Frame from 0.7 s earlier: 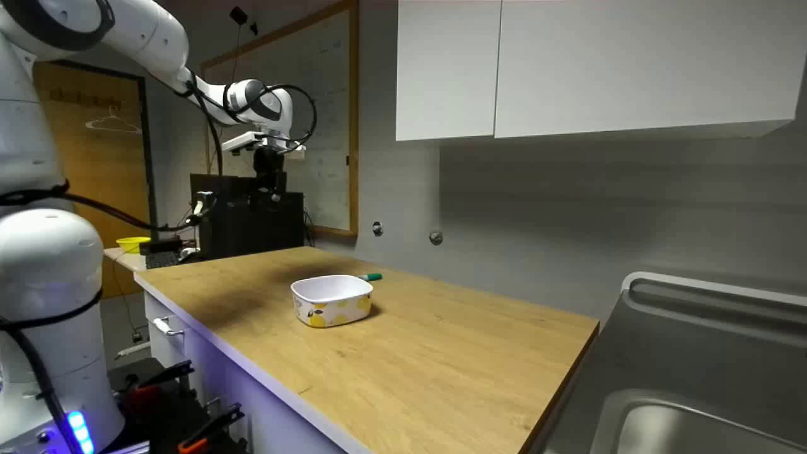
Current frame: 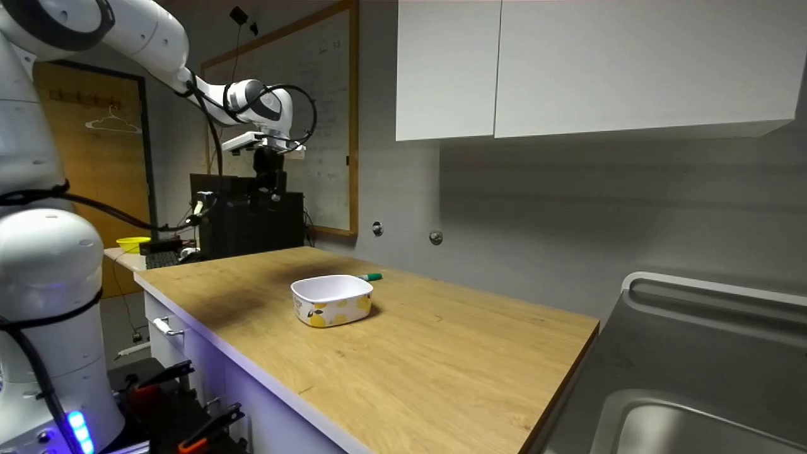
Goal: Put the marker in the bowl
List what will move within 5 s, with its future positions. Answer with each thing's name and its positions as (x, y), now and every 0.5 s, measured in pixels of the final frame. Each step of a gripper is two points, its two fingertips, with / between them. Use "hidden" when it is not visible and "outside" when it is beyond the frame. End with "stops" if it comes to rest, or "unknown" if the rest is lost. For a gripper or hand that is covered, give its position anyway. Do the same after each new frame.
gripper: (273, 208)/(254, 212) (286, 207)/(267, 210) (315, 209)/(296, 212) (348, 225)/(329, 227) (363, 245)/(345, 244) (357, 256)/(340, 250) (368, 268)/(350, 261) (377, 273)/(361, 265) (373, 278)/(357, 271) (369, 282)/(358, 277) (365, 280)/(363, 278)

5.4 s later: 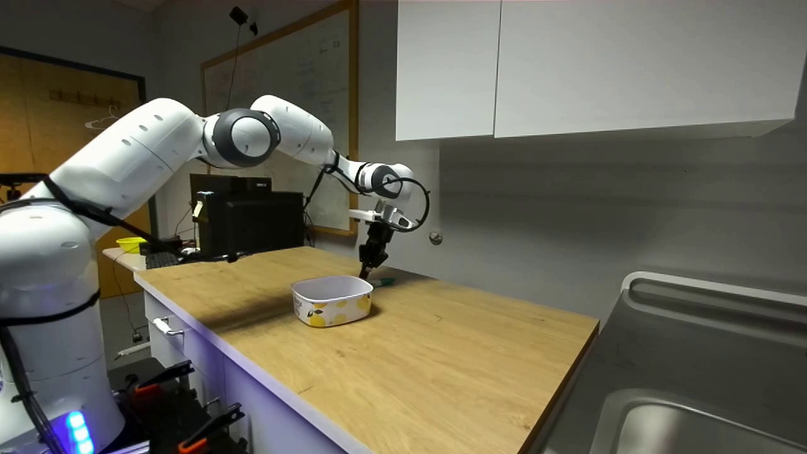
green-capped marker: (376, 282) (373, 282) (373, 282) (373, 282) (374, 282) (374, 280) (372, 269) (368, 260) (353, 261) (337, 262) (330, 272)
gripper: (363, 277)/(363, 277) (364, 278)/(357, 275) (372, 275)/(356, 269) (369, 282)/(352, 276) (364, 289)/(352, 285) (360, 288)/(356, 286) (360, 286)/(356, 285) (356, 260)/(352, 259) (342, 246)/(338, 245) (318, 264)/(315, 262) (299, 275)/(296, 273)

